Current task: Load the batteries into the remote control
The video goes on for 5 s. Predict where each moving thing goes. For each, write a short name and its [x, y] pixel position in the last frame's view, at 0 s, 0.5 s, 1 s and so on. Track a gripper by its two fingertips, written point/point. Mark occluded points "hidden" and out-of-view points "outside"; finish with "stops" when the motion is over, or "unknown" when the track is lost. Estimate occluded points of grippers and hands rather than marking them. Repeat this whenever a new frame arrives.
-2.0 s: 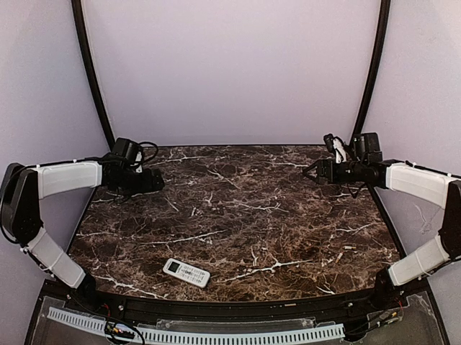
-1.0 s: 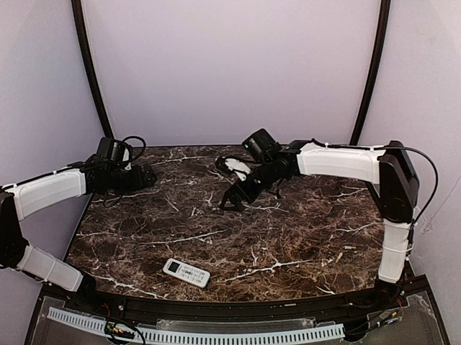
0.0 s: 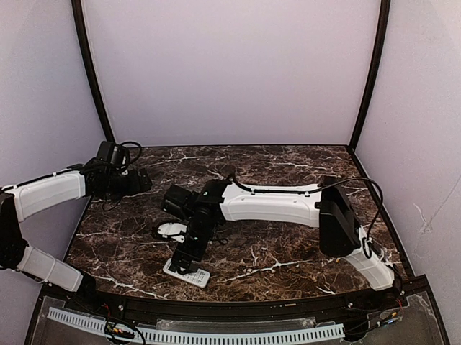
white remote control: [187, 272] [187, 272] [193, 268] [224, 172] [234, 147] [237, 146] [237, 146] [235, 147] [235, 153] [231, 155] [234, 162]
left gripper: [152, 185]/[149, 179] [151, 188]/[148, 182] [151, 188]/[148, 182] [165, 174]/[163, 171] [216, 188]/[204, 173] [240, 190]/[236, 170] [246, 177]/[239, 159] [249, 175]/[241, 162] [247, 179]/[235, 169] [240, 178]/[229, 172] [241, 184]/[230, 178]
right gripper: [176, 272]/[192, 270] [181, 279]/[193, 271] [189, 275]/[199, 267] [220, 179]/[225, 172] [233, 153]/[238, 142] [237, 153]/[241, 140] [238, 154]/[241, 139] [236, 157]/[240, 144] [238, 156]/[241, 144] [233, 149]/[237, 145] [232, 154]/[238, 148]

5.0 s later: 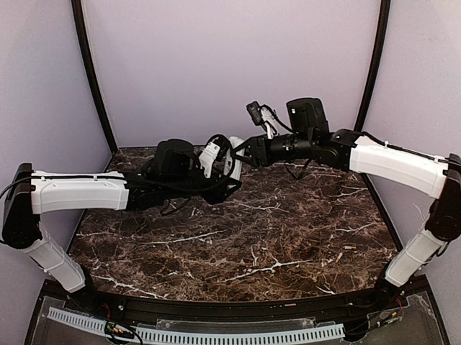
white remote control: [233, 162] [243, 172] [254, 194] [249, 205] [244, 215] [241, 221] [241, 221] [241, 222] [244, 221] [246, 219] [249, 216]
white battery cover: [230, 167] [241, 178] [251, 202] [247, 212] [242, 222] [240, 227] [240, 228] [239, 229] [239, 228] [236, 227] hidden
left gripper: [241, 184]/[230, 178] [242, 189]/[231, 183] [224, 227]/[218, 211] [234, 231]/[225, 216] [244, 235]/[233, 222] [249, 236]/[236, 224] [250, 238]/[238, 226] [249, 242]/[239, 229] [248, 241]/[239, 225] [244, 239]/[237, 225] [236, 235]/[229, 223]
right gripper: [232, 154]/[237, 147] [243, 163]/[248, 157] [257, 183]/[262, 179] [251, 194]/[256, 190] [244, 205]/[250, 200] [241, 211]/[246, 206] [241, 211]/[246, 206] [240, 211]/[245, 206] [243, 210]/[248, 205] [245, 207]/[250, 202] [249, 204]/[254, 199]

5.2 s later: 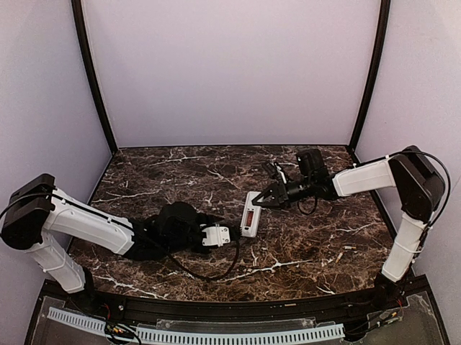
white remote control: [251, 214] [255, 223] [261, 222] [263, 219] [250, 229] [241, 226] [241, 229] [241, 231] [242, 232] [239, 230] [238, 232]
left gripper: [232, 232]/[224, 218] [222, 223]/[218, 209] [229, 216]/[224, 201] [235, 213]/[230, 199] [222, 204]/[219, 201] [230, 213]/[229, 206] [235, 216]/[232, 210] [240, 219]/[236, 214] [243, 219]/[241, 215] [241, 218]/[239, 214] [237, 216]/[236, 213]
right gripper: [252, 203]/[257, 198] [256, 212]/[261, 207] [262, 211]/[266, 206] [265, 208]/[269, 204] [250, 219]/[254, 214] [241, 215]/[245, 210] [241, 218]/[245, 213] [245, 220]/[248, 214] [257, 216]/[259, 212] [269, 208]/[271, 204] [289, 213]/[295, 212]

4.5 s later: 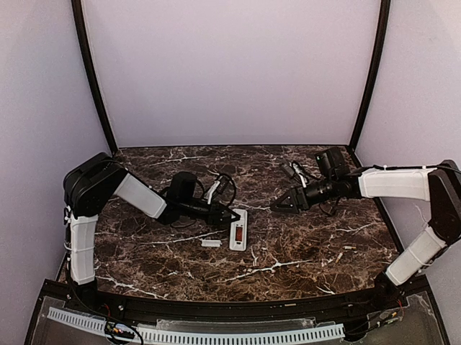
small battery: [339, 257] [339, 257] [339, 257] [339, 257] [339, 257] [339, 257] hidden hidden [272, 210] [253, 198] [242, 196]
left gripper: [241, 218]/[238, 214] [237, 216]/[235, 212] [231, 204]/[229, 200] [225, 189]/[222, 186] [224, 185]/[221, 182] [223, 184]/[220, 180] [221, 184]/[218, 181] [219, 184]/[216, 181] [221, 191]/[218, 188] [229, 195]/[228, 191] [235, 194]/[234, 190]
right gripper: [270, 208]/[272, 204] [291, 214]/[297, 213] [308, 230]/[319, 231] [326, 251]/[340, 253] [333, 256]/[348, 258] [333, 255]/[347, 258] [331, 256]/[342, 259] [317, 248]/[324, 250] [284, 221]/[287, 219] [252, 202]/[254, 200] [241, 201]/[243, 198]

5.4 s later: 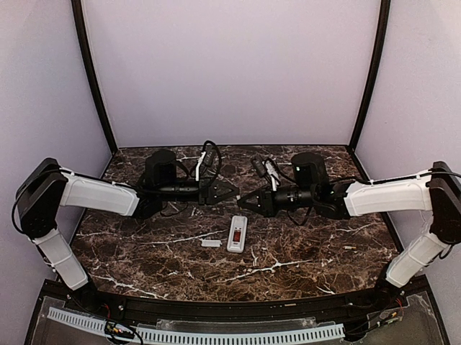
small battery: [238, 198] [238, 200] [236, 208] [236, 220] [238, 227] [237, 229] [237, 231] [237, 234] [237, 234] hidden hidden
left gripper: [239, 194]/[238, 189] [240, 196]/[238, 191] [238, 202]/[237, 198] [239, 214]/[237, 211] [242, 223]/[241, 219] [241, 224]/[239, 221] [241, 227]/[240, 223] [241, 230]/[239, 226] [242, 230]/[240, 226] [244, 232]/[242, 229] [244, 234]/[242, 230]
right gripper: [238, 203]/[240, 200] [238, 204]/[240, 200] [244, 216]/[247, 211] [253, 235]/[255, 232] [252, 244]/[254, 241] [250, 247]/[252, 244] [247, 249]/[250, 246] [244, 250]/[247, 247] stops

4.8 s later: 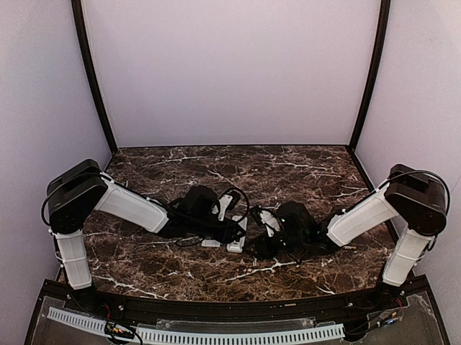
white remote control: [237, 234] [237, 234] [238, 234] [238, 234] [238, 234] [238, 234] [240, 233] [242, 228] [244, 223] [242, 214] [238, 215]
small battery: hidden [237, 236] [236, 236] [236, 236] hidden hidden hidden hidden hidden [237, 216] hidden
left gripper: [246, 234]/[243, 231] [242, 233]/[240, 229] [243, 231]/[241, 228] [240, 231]/[239, 227] [241, 238]/[246, 230] [241, 248]/[250, 240] [238, 244]/[247, 235] [240, 238]/[248, 229] [242, 233]/[249, 226] [235, 231]/[240, 224] [222, 240]/[229, 232]
right gripper: [243, 250]/[245, 247] [243, 250]/[245, 247] [246, 250]/[248, 247] [251, 248]/[253, 245] [260, 235]/[263, 232] [273, 221]/[274, 218] [268, 224]/[270, 220] [256, 216]/[259, 212] [246, 212]/[251, 207] [240, 206]/[246, 200] [232, 217]/[240, 212]

